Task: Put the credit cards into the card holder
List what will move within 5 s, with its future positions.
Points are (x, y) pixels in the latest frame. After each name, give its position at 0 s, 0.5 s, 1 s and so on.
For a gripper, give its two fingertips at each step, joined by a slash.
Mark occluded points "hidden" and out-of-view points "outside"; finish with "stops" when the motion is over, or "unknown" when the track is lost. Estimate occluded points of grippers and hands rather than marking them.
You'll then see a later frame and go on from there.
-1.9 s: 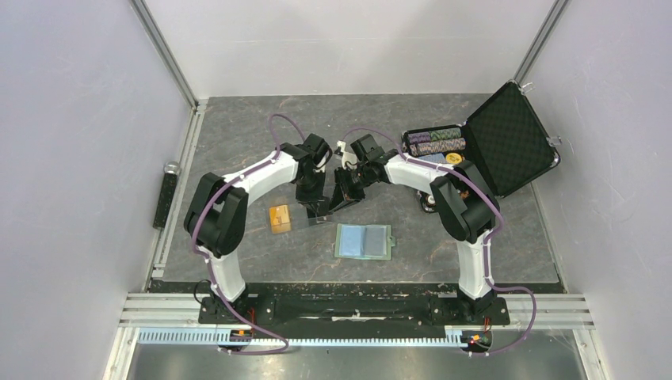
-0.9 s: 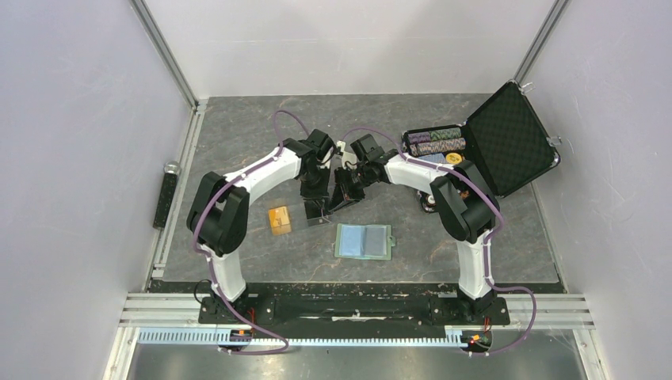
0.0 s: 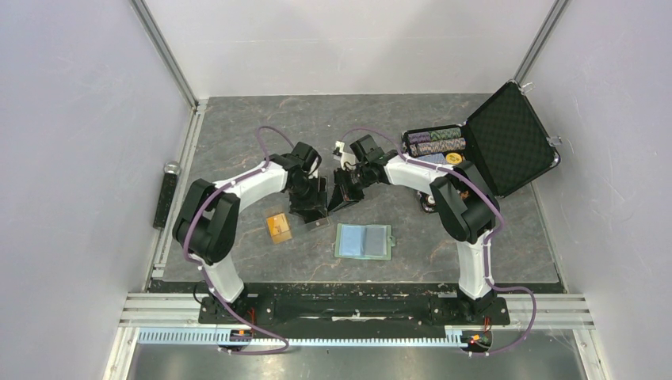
robot's left gripper: (307, 216)/(326, 214) (301, 216)/(319, 212) (296, 212)/(313, 206) (308, 217)/(315, 214) (314, 219)/(322, 218) (314, 219)/(319, 219) (313, 221)/(319, 222) (314, 221)/(314, 221) (316, 217)/(317, 217) (316, 220)/(320, 219) (321, 214)/(325, 214)

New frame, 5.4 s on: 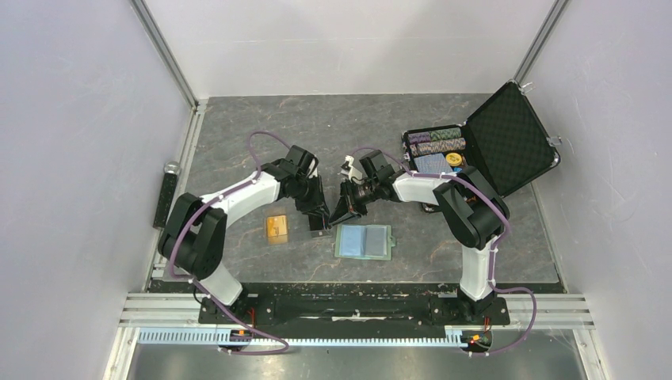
black credit card: (319, 218) (320, 218) (329, 197) (339, 198) (347, 199) (366, 223) (373, 234) (376, 237) (375, 243) (373, 241) (370, 240)
robot's left gripper: (325, 214)/(329, 213) (325, 212)/(325, 212) (327, 194)/(327, 194) (347, 190)/(347, 190) (342, 199)/(347, 197) (333, 234)/(335, 234) (331, 236)/(333, 236) (332, 232)/(333, 232) (334, 244)/(335, 244) stops
robot's right gripper: (331, 223)/(331, 223) (330, 217)/(335, 219) (353, 180)/(362, 181) (353, 196)/(355, 197) (350, 202)/(350, 202) (366, 227)/(366, 227) (371, 238)/(371, 238) (374, 240)/(374, 240) (373, 248)/(373, 248) (370, 244)/(370, 244) (368, 242)/(368, 242)

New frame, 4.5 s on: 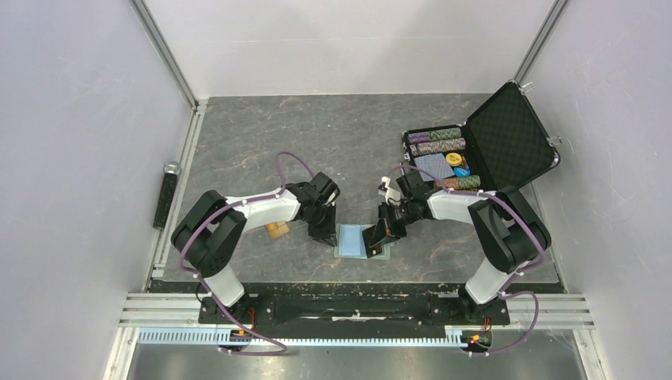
black credit card: (373, 241) (370, 240) (368, 239) (366, 239) (365, 238) (365, 239) (367, 240) (367, 240) (363, 240) stops
robot's right gripper: (370, 245)/(370, 245) (368, 243)/(368, 243) (366, 242)/(366, 242) (363, 241)/(363, 241) (362, 241)/(362, 241) (360, 242)/(362, 242) (361, 242)/(369, 242) (363, 242)/(378, 239) (367, 243)/(378, 240) (362, 245)/(366, 244) (372, 235)/(382, 232)

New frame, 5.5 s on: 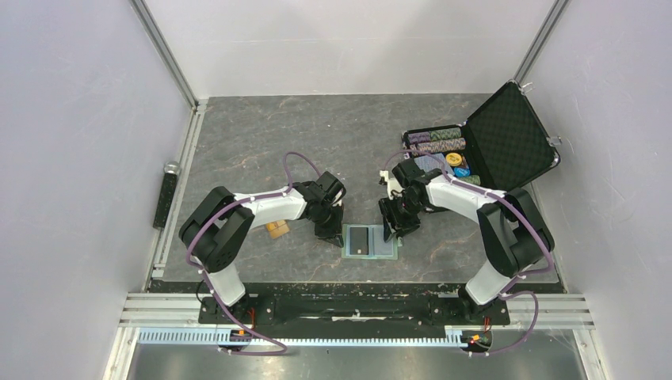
orange credit card: (274, 223) (274, 223) (274, 223) (274, 223) (274, 223) (274, 223) (274, 223) (278, 222) (291, 220) (299, 216) (298, 216)
clear tray with card stacks: (295, 213) (295, 213) (295, 213) (295, 213) (295, 213) (295, 213) (295, 213) (299, 212) (309, 209) (317, 207) (316, 208)
robot's left gripper: (342, 245)/(342, 245) (342, 245)/(342, 245) (343, 245)/(343, 245) (343, 245)/(343, 245) (341, 213)/(354, 214) (291, 206)/(303, 198) (253, 216)/(267, 208) (265, 230)/(275, 225) (290, 231)/(298, 228) (284, 220)/(294, 216) (290, 220)/(290, 220)
robot's right gripper: (385, 239)/(396, 237) (382, 238)/(384, 238) (378, 233)/(378, 233) (378, 232)/(393, 230) (368, 206)/(387, 201) (317, 198)/(332, 192) (299, 208)/(311, 204) (295, 207)/(307, 204) (302, 208)/(312, 206) (310, 212)/(319, 210) (308, 213)/(314, 212)

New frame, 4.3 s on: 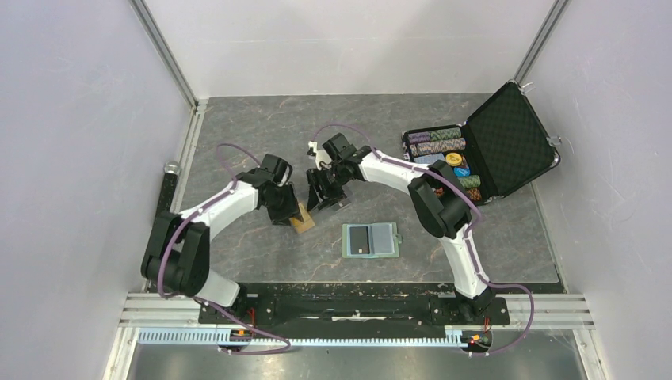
robot's left gripper: (291, 223)/(301, 219) (290, 220)/(291, 220) (290, 219)/(290, 219) (290, 219)/(290, 219) (290, 220)/(290, 220) (290, 220)/(290, 220) (291, 219)/(291, 219) (291, 219)/(291, 219) (294, 219)/(294, 219) (295, 218)/(295, 218) (288, 221)/(288, 221)
robot's right gripper: (309, 209)/(318, 207) (310, 212)/(316, 211) (305, 217)/(311, 215) (301, 218)/(306, 216) (305, 217)/(306, 217) (306, 217)/(306, 217) (308, 221)/(308, 221) (307, 220)/(307, 220) (296, 221)/(297, 221) (303, 221)/(304, 221) (311, 212)/(311, 212)

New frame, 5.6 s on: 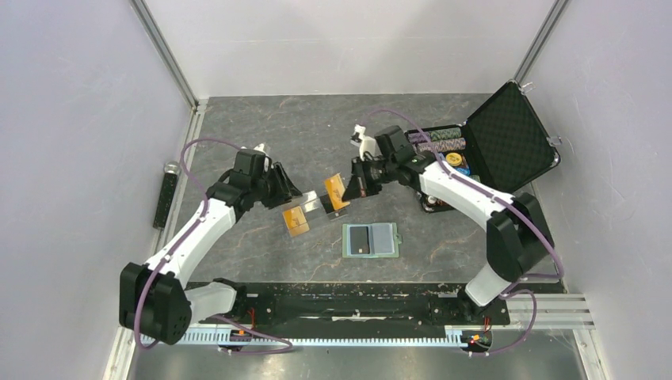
orange credit card: (337, 191) (357, 195) (356, 196) (355, 200) (357, 210) (360, 227) (364, 236) stops
robot's left gripper: (291, 198)/(301, 194) (338, 201)/(344, 198) (350, 194)/(351, 194) (350, 196)/(350, 196) (353, 208)/(353, 208) (356, 227)/(356, 227) (361, 230)/(361, 230) (365, 233)/(365, 233) (360, 235)/(360, 235) (363, 235)/(363, 235) (365, 234)/(365, 234)
robot's right gripper: (343, 198)/(343, 198) (364, 205)/(364, 205) (361, 203)/(361, 203) (362, 206)/(368, 208) (386, 222)/(399, 224) (398, 245)/(410, 246) (399, 246)/(407, 246) (401, 247)/(404, 248) (400, 251)/(401, 251) stops

